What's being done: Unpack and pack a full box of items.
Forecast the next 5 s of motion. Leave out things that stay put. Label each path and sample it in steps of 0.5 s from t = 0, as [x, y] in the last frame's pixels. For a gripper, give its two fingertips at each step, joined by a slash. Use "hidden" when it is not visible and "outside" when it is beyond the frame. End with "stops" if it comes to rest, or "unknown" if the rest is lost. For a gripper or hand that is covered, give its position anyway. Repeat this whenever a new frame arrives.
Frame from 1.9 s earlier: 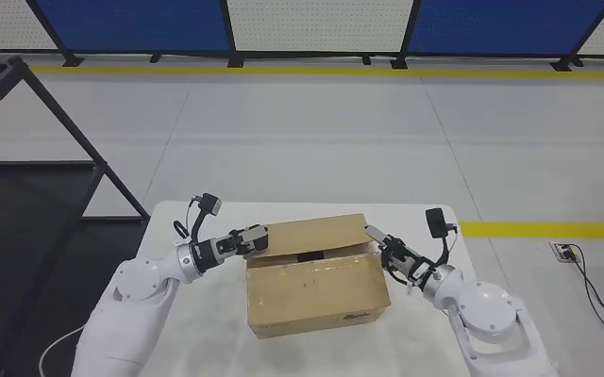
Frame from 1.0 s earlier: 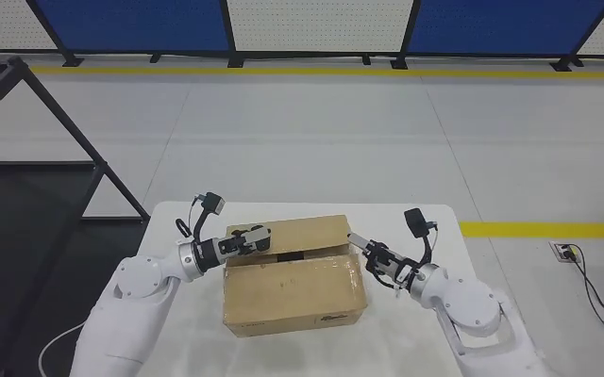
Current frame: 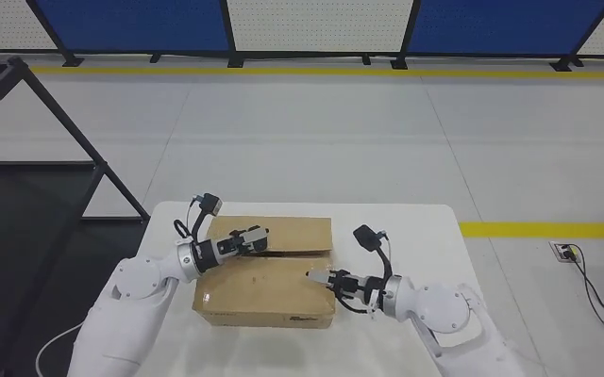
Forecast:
robot's left gripper: [264, 236]/[266, 230] [264, 237]/[267, 231] [261, 244]/[270, 237] [263, 233]/[270, 224] [264, 234]/[271, 225] [264, 235]/[277, 224] stops
robot's right gripper: [306, 273]/[335, 282] [300, 275]/[327, 285] [326, 250]/[348, 265] [335, 242]/[356, 259] stops

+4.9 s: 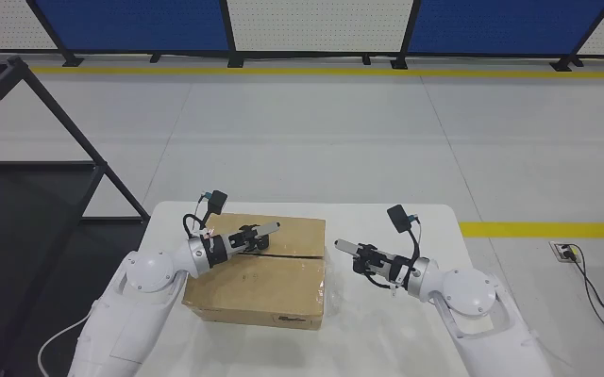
robot's left gripper: [264, 235]/[277, 224] [264, 235]/[277, 224] [264, 235]/[277, 224] [263, 231]/[276, 219] [255, 236]/[268, 225] [251, 242]/[253, 229] [248, 247]/[248, 232] [251, 249]/[253, 233] stops
robot's right gripper: [335, 242]/[356, 259] [335, 242]/[356, 259] [335, 242]/[356, 259] [340, 239]/[359, 257] [349, 226]/[355, 255] [353, 220]/[359, 250] [347, 222]/[355, 252] [353, 235]/[351, 267] [358, 231]/[350, 266] [369, 242]/[349, 279] [364, 243]/[337, 280]

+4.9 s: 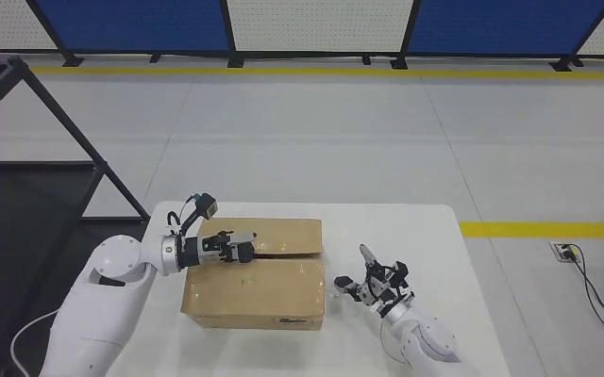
robot's right gripper: [363, 243]/[336, 280] [357, 240]/[332, 277] [339, 248]/[329, 263] [341, 250]/[330, 267] [354, 247]/[340, 265] [342, 250]/[332, 274] [339, 244]/[330, 266] [339, 236]/[328, 258] [352, 228]/[338, 246] [353, 231]/[336, 254] [359, 241]/[342, 266]

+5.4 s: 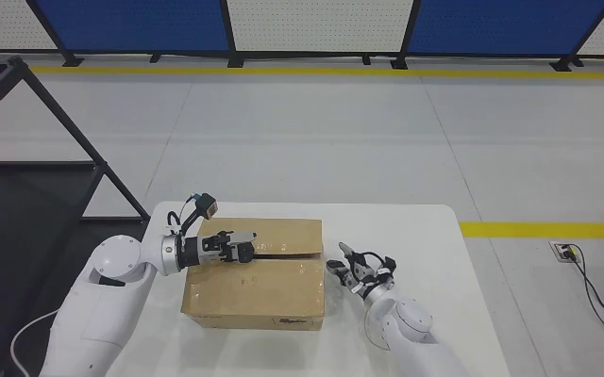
clear packing tape strip: [330, 278] [330, 267] [331, 257] [334, 250] [341, 248] [343, 249] [343, 250] [340, 249] [334, 248] [326, 248] [322, 252]
robot's right gripper: [342, 240]/[330, 261] [328, 247]/[327, 252] [333, 244]/[333, 245] [341, 240]/[341, 240] [357, 241]/[357, 241] [359, 245]/[359, 245] [359, 246]/[359, 246] [352, 244]/[352, 244] [337, 245]/[337, 245] [319, 245]/[319, 244] [303, 261]/[314, 245]

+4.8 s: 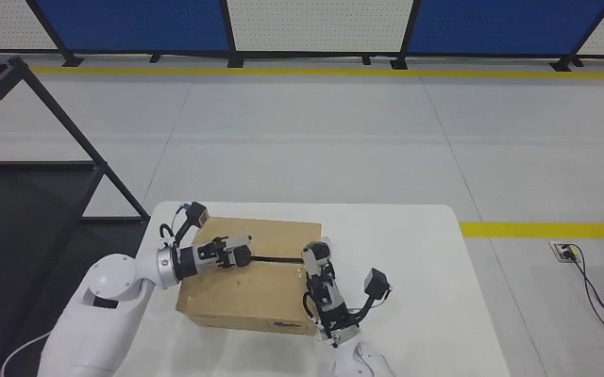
clear packing tape strip: [322, 251] [323, 254] [320, 262] [316, 261] [312, 259] [305, 254] [298, 249] [296, 249] [291, 252] [286, 253] [282, 255]
robot's left gripper: [247, 253]/[248, 236] [248, 252]/[249, 236] [248, 250]/[249, 232] [245, 247]/[245, 227] [231, 244]/[228, 222] [222, 245]/[217, 222] [214, 243]/[207, 218] [200, 249]/[193, 222] stops
robot's right gripper: [305, 252]/[313, 243] [304, 273]/[315, 250] [279, 281]/[300, 250] [265, 280]/[289, 248] [254, 278]/[281, 245] [242, 264]/[274, 237] [238, 253]/[271, 232] [233, 255]/[267, 232] [217, 261]/[256, 237] [205, 263]/[247, 239] [198, 266]/[238, 244]

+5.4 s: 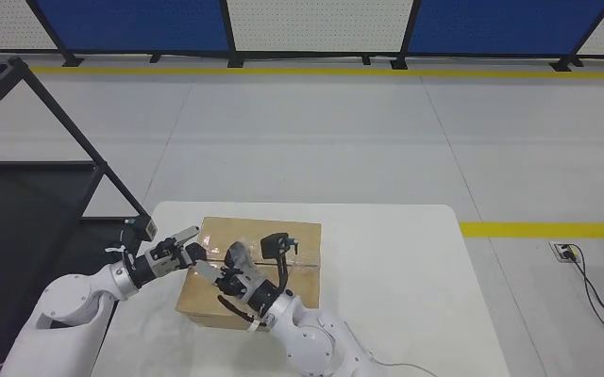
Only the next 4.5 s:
robot's left gripper: [203, 254]/[196, 228] [205, 253]/[198, 227] [205, 254]/[198, 228] [206, 251]/[199, 225] [208, 250]/[201, 224] [209, 250]/[203, 224] [211, 250]/[204, 224] [211, 248]/[205, 222] [213, 230]/[207, 216] [206, 218]/[230, 211]
robot's right gripper: [193, 266]/[231, 248] [194, 253]/[228, 247] [182, 262]/[216, 250] [237, 262]/[253, 242] [352, 225]/[333, 237] [349, 223]/[334, 253] [318, 228]/[313, 260] [309, 232]/[309, 261] [311, 233]/[309, 262] [305, 234]/[305, 263]

